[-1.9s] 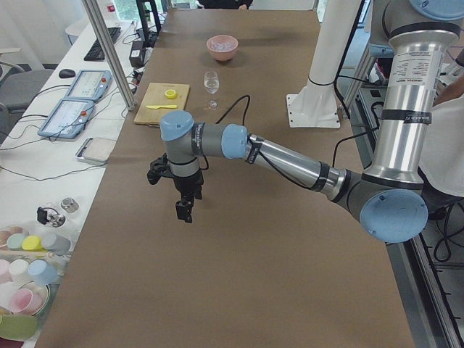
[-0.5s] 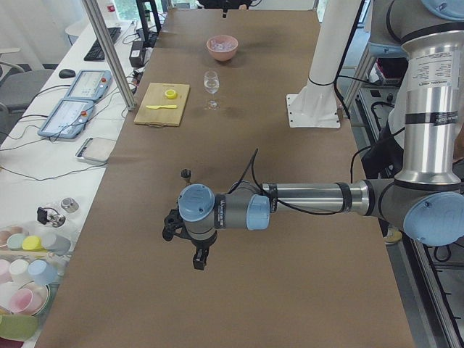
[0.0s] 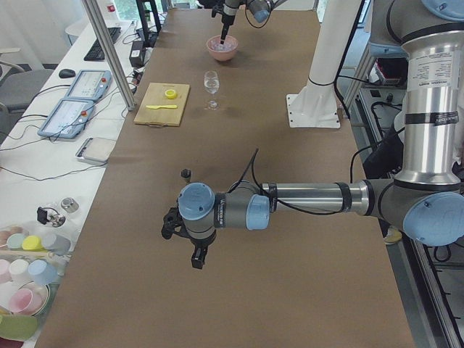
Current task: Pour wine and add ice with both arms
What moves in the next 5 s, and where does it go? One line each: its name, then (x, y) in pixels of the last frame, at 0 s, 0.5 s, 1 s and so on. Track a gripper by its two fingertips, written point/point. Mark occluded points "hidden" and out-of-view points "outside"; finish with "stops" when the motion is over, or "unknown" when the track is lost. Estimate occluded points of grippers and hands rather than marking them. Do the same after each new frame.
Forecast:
clear ice cube: (222, 48) (222, 48) (222, 48) (222, 48) (219, 46) (214, 42) (208, 38) (208, 49) (210, 60) (210, 64) (210, 68)
robot's right gripper: (222, 43)/(224, 36) (224, 51)/(224, 42) (224, 49)/(221, 40) (222, 50)/(220, 43) (221, 50)/(219, 45) (218, 46)/(218, 44) (210, 38)/(209, 36) (207, 48)/(207, 47) (212, 64)/(212, 63) (211, 68)/(211, 67) (210, 69)/(210, 67)

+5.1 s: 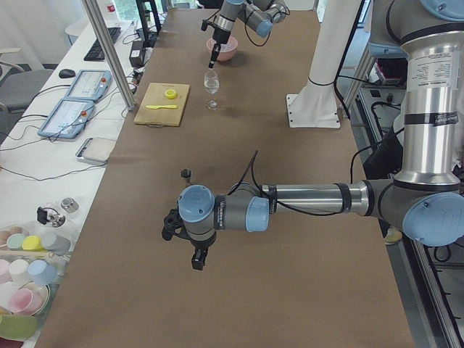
clear ice cube: (210, 69) (211, 75) (211, 82) (212, 87) stops
robot's right gripper: (210, 69)/(210, 67) (210, 68)/(211, 64) (209, 64)/(212, 60) (209, 38)/(211, 33) (219, 19)/(218, 11) (231, 11)/(230, 3) (236, 11)/(236, 3) (234, 10)/(234, 2) stops

